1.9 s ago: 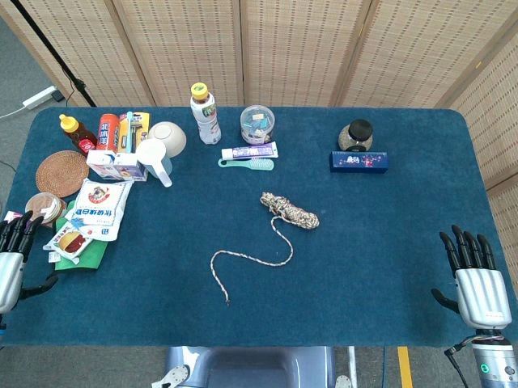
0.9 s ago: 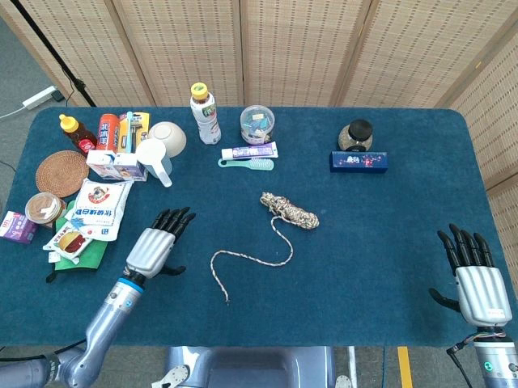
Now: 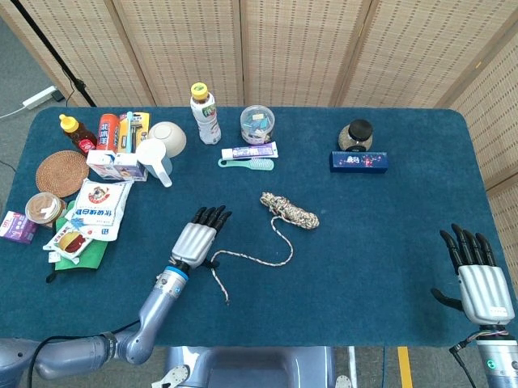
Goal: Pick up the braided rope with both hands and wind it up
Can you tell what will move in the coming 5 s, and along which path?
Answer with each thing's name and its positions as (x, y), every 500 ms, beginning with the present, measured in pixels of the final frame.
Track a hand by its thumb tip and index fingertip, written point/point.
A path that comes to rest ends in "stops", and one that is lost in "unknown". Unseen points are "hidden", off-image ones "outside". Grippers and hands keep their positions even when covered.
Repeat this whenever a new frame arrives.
left robot hand: (219, 264)/(231, 213) (209, 247)/(221, 196) (205, 242)/(218, 193) (205, 240)/(214, 209) (208, 238)/(214, 219) (210, 236)/(212, 226) (210, 234)/(211, 230) (210, 233)/(210, 231) (203, 228)/(203, 226) (197, 215)/(197, 213) (193, 207)/(193, 205)
right robot hand: (431, 289)/(440, 231) (431, 290)/(440, 231) (429, 290)/(438, 231) (429, 291)/(438, 231) (430, 291)/(439, 231) (431, 290)/(440, 230) (432, 289)/(442, 230) (431, 289)/(440, 230) (431, 289)/(440, 230) (410, 284)/(413, 225) (376, 264)/(367, 206)

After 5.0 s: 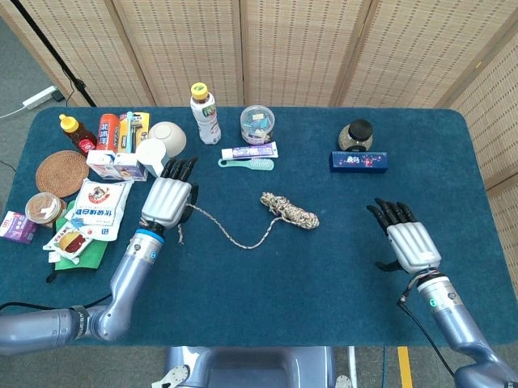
braided rope bundle: (279, 213) (278, 212) (278, 211) (278, 210) (278, 210) (278, 210) (273, 213) (258, 227) (243, 246) (234, 262) (222, 276)
left robot hand: (193, 207)/(193, 205) (186, 202)/(186, 200) (179, 196)/(180, 194) (176, 195)/(176, 192) (172, 195)/(172, 192) (168, 193)/(168, 191) (172, 191)/(172, 188) (189, 187)/(189, 184) (215, 178)/(216, 175) (234, 166)/(235, 162) (237, 162)/(238, 159)
right robot hand: (376, 264)/(367, 206) (343, 247)/(340, 192) (320, 233)/(324, 181) (308, 234)/(311, 191) (299, 229)/(303, 195) (293, 224)/(297, 199) (287, 224)/(289, 204) (275, 236)/(273, 216) (261, 256)/(255, 236) (251, 274)/(244, 253) (238, 288)/(230, 267)

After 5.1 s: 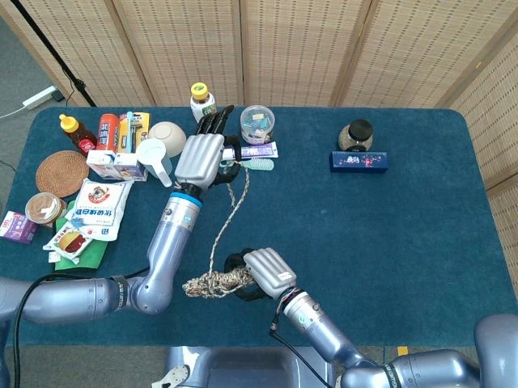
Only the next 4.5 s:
braided rope bundle: (219, 278) (223, 254) (230, 225) (243, 203) (256, 196) (261, 199) (256, 220) (247, 242) (235, 264) (236, 261)
left robot hand: (237, 163)/(238, 161) (218, 170)/(219, 167) (198, 177)/(199, 174) (206, 196)/(207, 192) (206, 200)/(207, 197) (217, 203)/(218, 200) (228, 195)/(228, 192) (232, 190)/(233, 187) (227, 190)/(227, 187) (220, 199)/(221, 195)
right robot hand: (235, 290)/(227, 269) (237, 271)/(230, 249) (243, 243)/(240, 221) (253, 218)/(253, 196) (265, 209)/(268, 189) (272, 213)/(274, 194) (266, 233)/(267, 215) (259, 255)/(257, 238) (246, 277)/(242, 258) (246, 274)/(242, 255)

